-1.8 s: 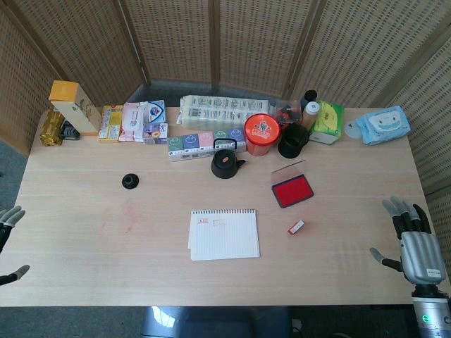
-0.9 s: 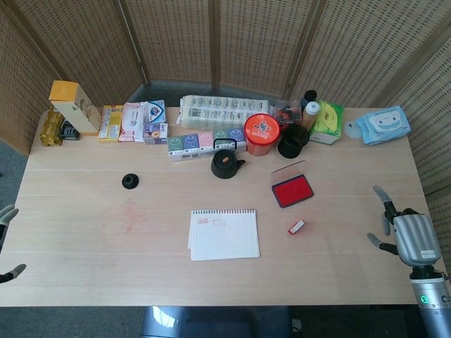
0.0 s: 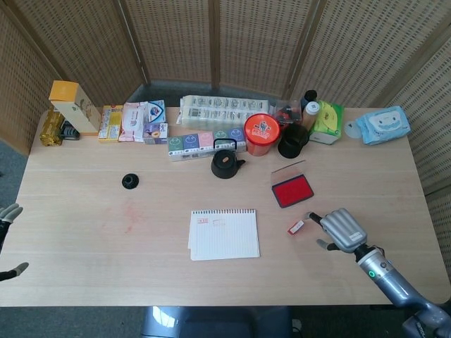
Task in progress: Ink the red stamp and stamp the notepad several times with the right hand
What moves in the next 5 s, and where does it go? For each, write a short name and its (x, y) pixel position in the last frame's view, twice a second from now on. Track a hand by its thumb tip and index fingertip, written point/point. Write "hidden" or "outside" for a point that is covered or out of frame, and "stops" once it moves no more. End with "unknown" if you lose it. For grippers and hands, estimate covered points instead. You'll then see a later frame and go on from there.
red and white stamp: (296, 227) (296, 227) (296, 227) (296, 227) (296, 227) (295, 227) (294, 222) (300, 205) (300, 197) (297, 190) (293, 189)
left robot hand: (27, 264)/(22, 208) (28, 263)/(23, 207) (29, 263)/(24, 207) (29, 263)/(25, 207) (29, 263)/(25, 207) (30, 263)/(26, 208) (32, 264)/(28, 208) (32, 264)/(29, 208) (33, 263)/(30, 208) (33, 261)/(31, 206) (33, 259)/(30, 204)
right robot hand: (318, 241)/(305, 218) (304, 236)/(293, 220) (296, 233)/(288, 222) (299, 231)/(291, 223) (302, 230)/(296, 223) (301, 230)/(297, 224) (301, 227)/(298, 220) (304, 210)/(303, 203) (302, 201)/(303, 194) (298, 194)/(301, 187) (295, 192)/(297, 185)

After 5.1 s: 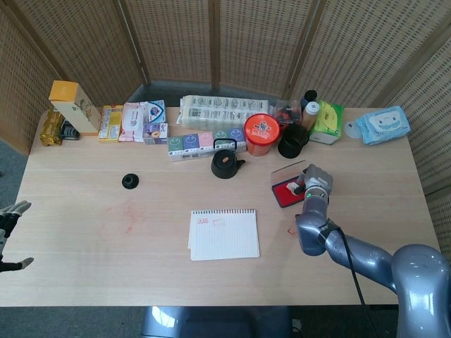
red and white stamp: (292, 189) (294, 192) (292, 191) (292, 188) (274, 200) (244, 216) (235, 220) (237, 219) (237, 219) (237, 219) (233, 218)
right robot hand: (295, 192)/(297, 185) (295, 194)/(298, 187) (293, 193)/(296, 187) (292, 191)/(295, 184) (276, 203)/(277, 195) (245, 220)/(246, 212) (234, 223)/(236, 216) (236, 223)/(239, 215) (237, 223)/(239, 215) (237, 223)/(239, 216) (232, 222)/(234, 214)

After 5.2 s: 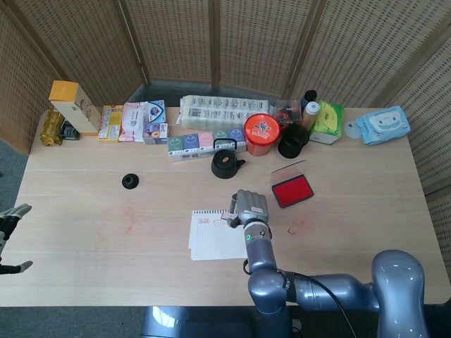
red and white stamp: (230, 217) (223, 232) (228, 234) (229, 234) (233, 234) (234, 234) (234, 234) (234, 234) (234, 234) (229, 234) (228, 242)
right robot hand: (229, 221)/(231, 213) (223, 237)/(224, 229) (228, 237)/(229, 230) (229, 237)/(230, 230) (232, 237)/(234, 230) (233, 237)/(235, 230) (233, 237)/(235, 230) (233, 237)/(235, 230) (234, 238)/(235, 231) (229, 239)/(230, 231) (229, 246)/(230, 238)

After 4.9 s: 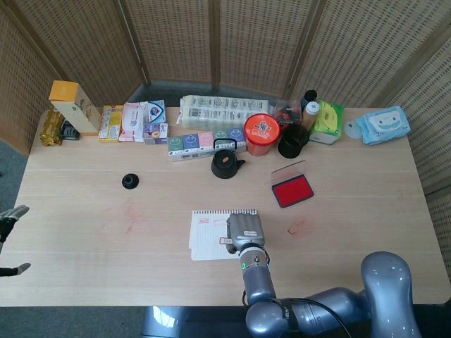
red and white stamp: (228, 241) (231, 247) (235, 247) (236, 247) (236, 247) (237, 247) (240, 235) (261, 224) (283, 224) (289, 226) (290, 227)
right robot hand: (228, 245)/(229, 237) (231, 251)/(232, 243) (235, 252)/(235, 243) (236, 251)/(236, 243) (236, 251)/(236, 243) (238, 251)/(238, 243) (242, 240)/(242, 231) (263, 229)/(264, 221) (285, 229)/(286, 220) (292, 230)/(293, 222) (293, 231)/(295, 223)

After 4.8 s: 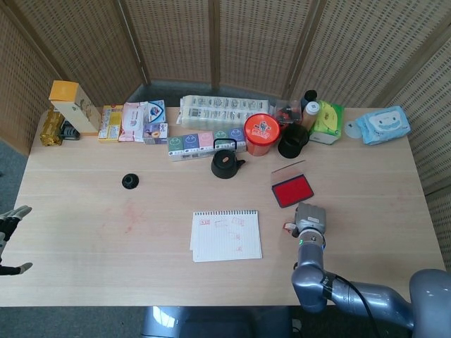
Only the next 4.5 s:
red and white stamp: (290, 227) (290, 227) (290, 229) (289, 232) (289, 235) (289, 236) (290, 238) (290, 242) stops
right robot hand: (293, 231)/(295, 223) (293, 232)/(295, 223) (292, 232)/(294, 224) (291, 233)/(293, 225) (291, 235)/(291, 227) (293, 237)/(293, 228) (295, 239)/(296, 231) (295, 240)/(296, 232) (292, 229)/(292, 212) (289, 220)/(290, 197)

